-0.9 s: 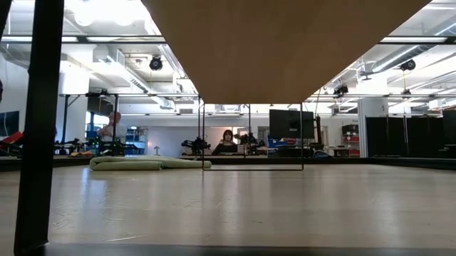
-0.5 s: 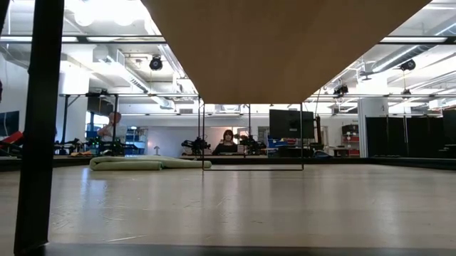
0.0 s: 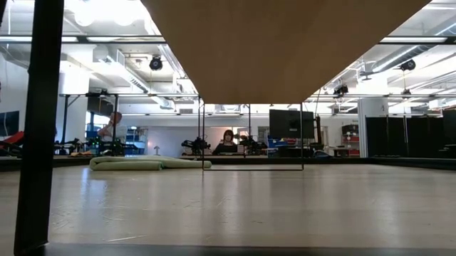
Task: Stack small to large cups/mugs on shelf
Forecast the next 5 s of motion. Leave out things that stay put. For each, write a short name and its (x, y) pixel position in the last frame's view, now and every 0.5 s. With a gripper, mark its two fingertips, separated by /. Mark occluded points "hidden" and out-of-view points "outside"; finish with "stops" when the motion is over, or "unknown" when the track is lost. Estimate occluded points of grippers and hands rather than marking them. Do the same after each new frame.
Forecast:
right gripper: outside outside outside outside outside outside outside outside (358, 4)/(357, 8) (363, 14)/(362, 18) (371, 31)/(369, 34)

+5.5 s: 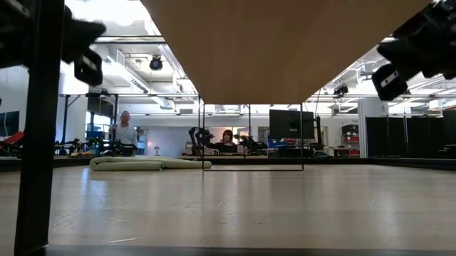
left gripper: (105, 27)/(105, 30) (102, 36)/(102, 39) (99, 45)/(99, 48) (97, 54)/(97, 57) (98, 63)/(98, 65) stops
right gripper: (378, 47)/(377, 50) (379, 53)/(378, 56) (380, 59)/(379, 61) (380, 63)/(380, 66) stops

